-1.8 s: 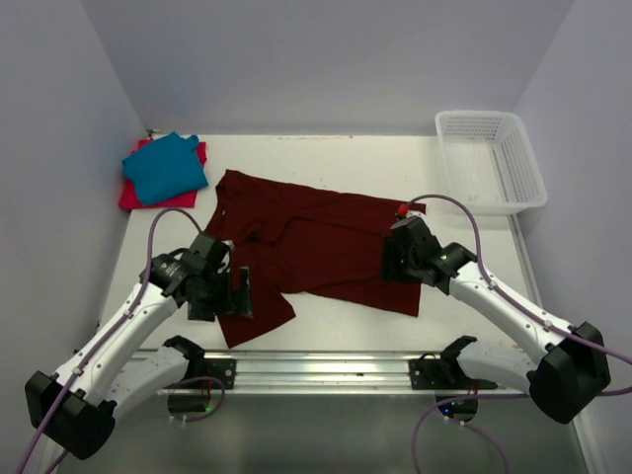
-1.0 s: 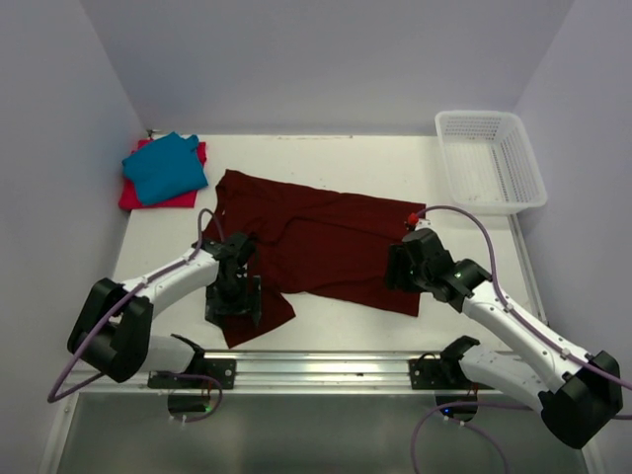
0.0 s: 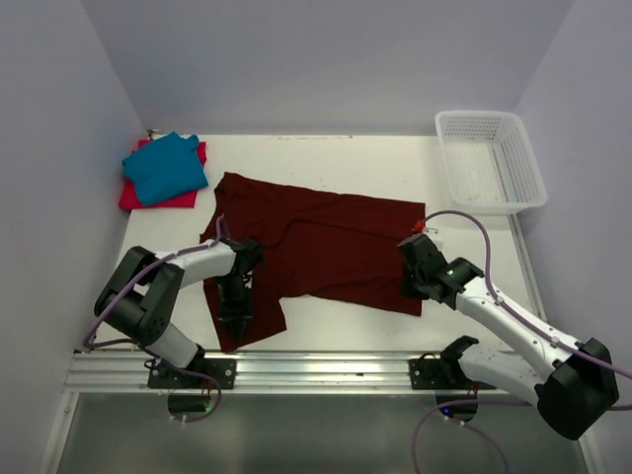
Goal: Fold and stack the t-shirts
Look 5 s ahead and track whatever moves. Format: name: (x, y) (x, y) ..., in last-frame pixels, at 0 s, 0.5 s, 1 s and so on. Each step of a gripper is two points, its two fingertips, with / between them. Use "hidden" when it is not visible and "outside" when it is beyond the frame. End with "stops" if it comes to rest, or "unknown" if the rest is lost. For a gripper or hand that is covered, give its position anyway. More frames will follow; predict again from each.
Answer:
dark red t-shirt: (305, 251) (305, 251) (305, 251) (306, 249) (307, 248) (307, 248) (308, 243) (308, 237) (309, 230) (310, 226) (311, 223)
robot's left gripper: (238, 339)/(238, 339) (242, 332)/(242, 332) (243, 332)/(243, 332) (246, 327)/(246, 327) (250, 325)/(250, 325) (250, 325)/(250, 325) (253, 310)/(253, 310) (240, 255)/(240, 255) (223, 234)/(223, 234) (233, 209)/(233, 209) (237, 201)/(237, 201)
robot's right gripper: (402, 289)/(408, 290) (401, 303)/(416, 306) (405, 301)/(414, 304) (407, 302)/(425, 308) (416, 311)/(432, 320) (411, 307)/(418, 311) (415, 301)/(415, 301) (419, 281)/(419, 281) (422, 269)/(422, 269) (418, 253)/(418, 253) (422, 244)/(422, 244)

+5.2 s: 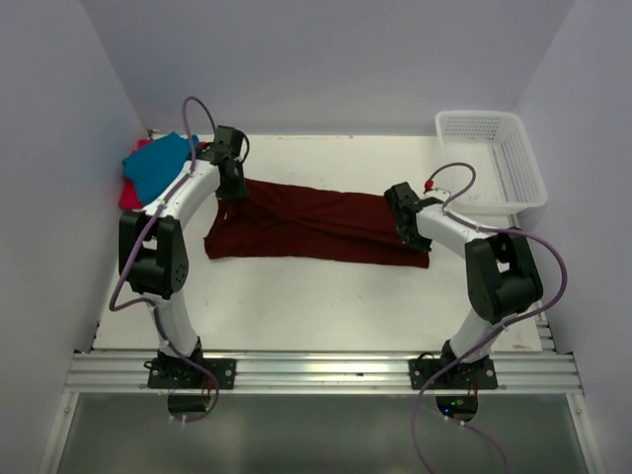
dark red t-shirt: (312, 222) (312, 221) (315, 218) (315, 218) (318, 222) (322, 225) (326, 227) (331, 222) (332, 226) (331, 226) (326, 231)
robot's left gripper: (236, 199)/(236, 199) (235, 192)/(235, 192) (228, 189)/(247, 186) (243, 180)/(244, 180) (268, 228)/(268, 228) (272, 220)/(272, 220) (275, 192)/(275, 192) (282, 183)/(282, 183) (277, 188)/(277, 188) (271, 168)/(271, 168) (276, 173)/(276, 173)
robot's right gripper: (425, 246)/(425, 246) (426, 237)/(426, 237) (420, 223)/(438, 230) (432, 222)/(436, 224) (410, 238)/(410, 238) (384, 254)/(384, 254) (377, 318)/(377, 318) (372, 336)/(372, 336) (361, 270)/(361, 270) (371, 273)/(371, 273) (366, 285)/(366, 285)

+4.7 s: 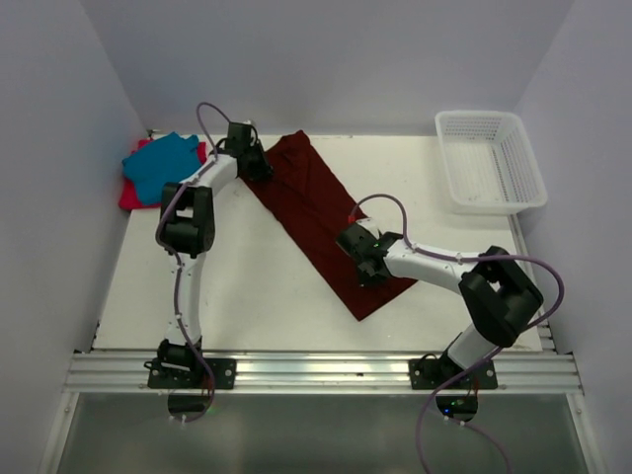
dark red t-shirt: (330, 226) (323, 235) (314, 252) stops
robot's left gripper: (272, 173)/(272, 173) (283, 171)/(283, 171) (306, 175)/(306, 175) (296, 156)/(296, 156) (246, 125)/(258, 122) (232, 212)/(251, 209) (229, 234)/(250, 232) (228, 239)/(248, 237) (229, 244)/(249, 243) stops
robot's right gripper: (370, 280)/(370, 280) (342, 302)/(342, 302) (300, 334)/(300, 334) (305, 329)/(310, 325) (285, 208)/(305, 200) (303, 198)/(320, 193) (301, 200)/(314, 197) (304, 201)/(312, 199) (307, 197)/(318, 195) (307, 184)/(314, 183) (309, 193)/(314, 192)

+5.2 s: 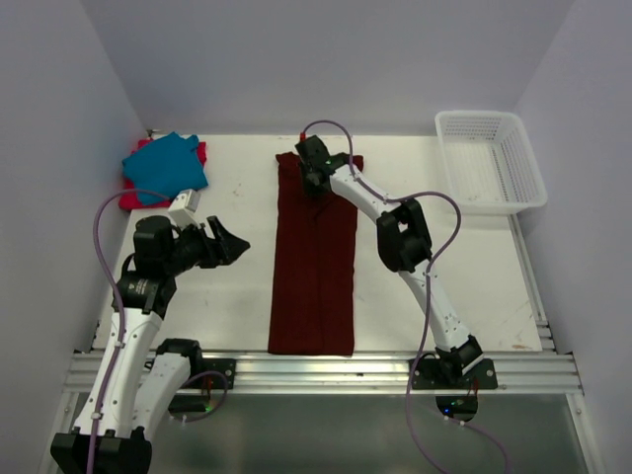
robot's left gripper: (229, 245)/(248, 243) (229, 245)/(248, 243) (230, 247)/(248, 245) (230, 248)/(249, 246) (230, 248)/(249, 246) (232, 249)/(249, 248) (236, 253)/(250, 251) (236, 253)/(250, 251) (236, 252)/(249, 250) (230, 258)/(255, 256) (255, 307)/(271, 302)
robot's right gripper: (312, 193)/(312, 193) (318, 193)/(318, 193) (333, 196)/(333, 196) (347, 208)/(347, 208) (338, 215)/(351, 214) (345, 213)/(345, 213) (345, 182)/(345, 182) (339, 182)/(339, 182) (350, 168)/(350, 168) (358, 206)/(375, 204) (351, 281)/(373, 278)

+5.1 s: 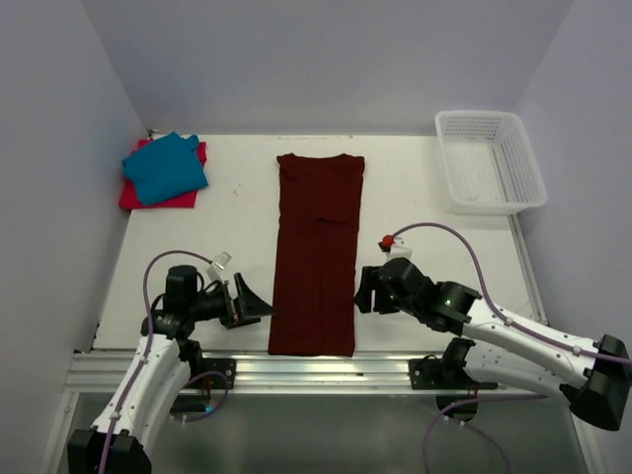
dark red t-shirt: (317, 255) (317, 255) (317, 255) (317, 255) (317, 255) (316, 255) (316, 255) (316, 255) (316, 255) (318, 250) (319, 241)
robot's left gripper: (260, 318)/(274, 310) (257, 337)/(273, 328) (261, 342)/(273, 336) (268, 347)/(275, 342) (274, 347)/(275, 346) (271, 346)/(290, 337) (271, 349)/(277, 347) (274, 350)/(274, 350) (275, 346)/(275, 346) (278, 332)/(278, 332) (285, 312)/(285, 312)
robot's right gripper: (355, 299)/(376, 297) (349, 337)/(370, 337) (345, 341)/(364, 343) (338, 342)/(356, 344) (338, 343)/(352, 346) (341, 344)/(354, 347) (343, 345)/(356, 348) (339, 345)/(351, 348) (340, 350)/(340, 350) (350, 338)/(350, 338) (350, 314)/(350, 314)

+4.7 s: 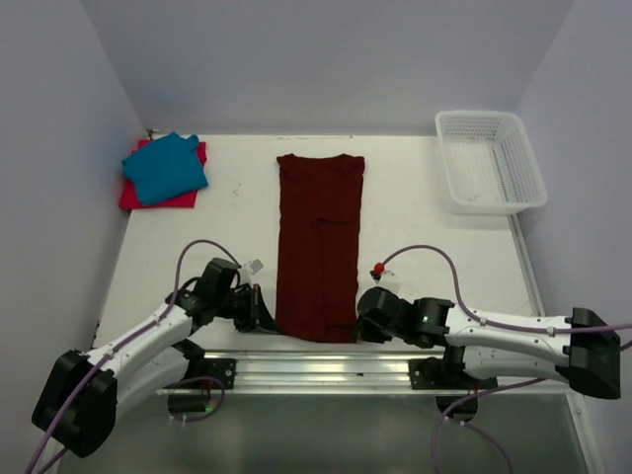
dark red t-shirt: (319, 248) (319, 237) (320, 227) (320, 221) (320, 217) (320, 212) stops
robot's left gripper: (278, 329)/(278, 329) (287, 305)/(287, 305) (291, 275)/(291, 275) (284, 253)/(284, 253) (289, 201)/(301, 199) (265, 169)/(292, 164) (296, 197)/(298, 197) (315, 211)/(315, 210) (314, 217)/(314, 217) (312, 217)/(312, 217) (311, 204)/(311, 203)
robot's right gripper: (352, 332)/(352, 332) (351, 306)/(351, 306) (347, 268)/(347, 268) (348, 250)/(348, 250) (335, 199)/(349, 200) (351, 193)/(380, 194) (357, 199)/(357, 199) (330, 211)/(330, 211) (332, 208)/(332, 208) (343, 211)/(343, 211) (348, 210)/(348, 210)

